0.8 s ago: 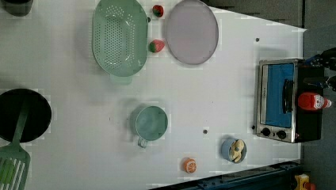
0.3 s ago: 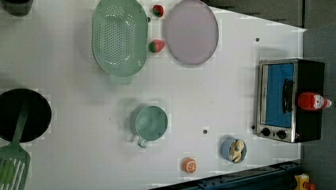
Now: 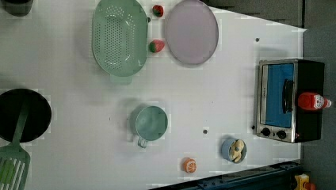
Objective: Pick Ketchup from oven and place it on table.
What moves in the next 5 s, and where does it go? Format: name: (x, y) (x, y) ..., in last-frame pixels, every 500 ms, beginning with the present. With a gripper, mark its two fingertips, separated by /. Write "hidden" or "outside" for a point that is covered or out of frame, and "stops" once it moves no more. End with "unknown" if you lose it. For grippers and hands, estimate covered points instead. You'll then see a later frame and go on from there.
red ketchup bottle: (313, 101) (313, 101) (313, 101) (314, 101) (316, 102) (321, 99) (332, 87) (287, 92) (244, 98) (223, 103) (220, 98)
black robot gripper: outside (323, 96)/(326, 122) (326, 92)/(327, 115) (324, 91)/(325, 112) (320, 92)/(322, 110) (316, 92)/(320, 109) outside outside (237, 91)/(246, 107) (217, 95)/(226, 110) (219, 88)/(226, 109)

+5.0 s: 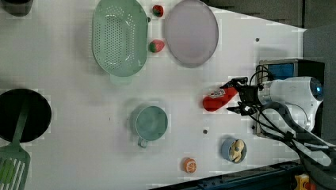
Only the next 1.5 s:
black robot gripper: (219, 88)/(226, 109) (256, 69)/(261, 94) (315, 66)/(320, 97) (324, 72)/(329, 103)

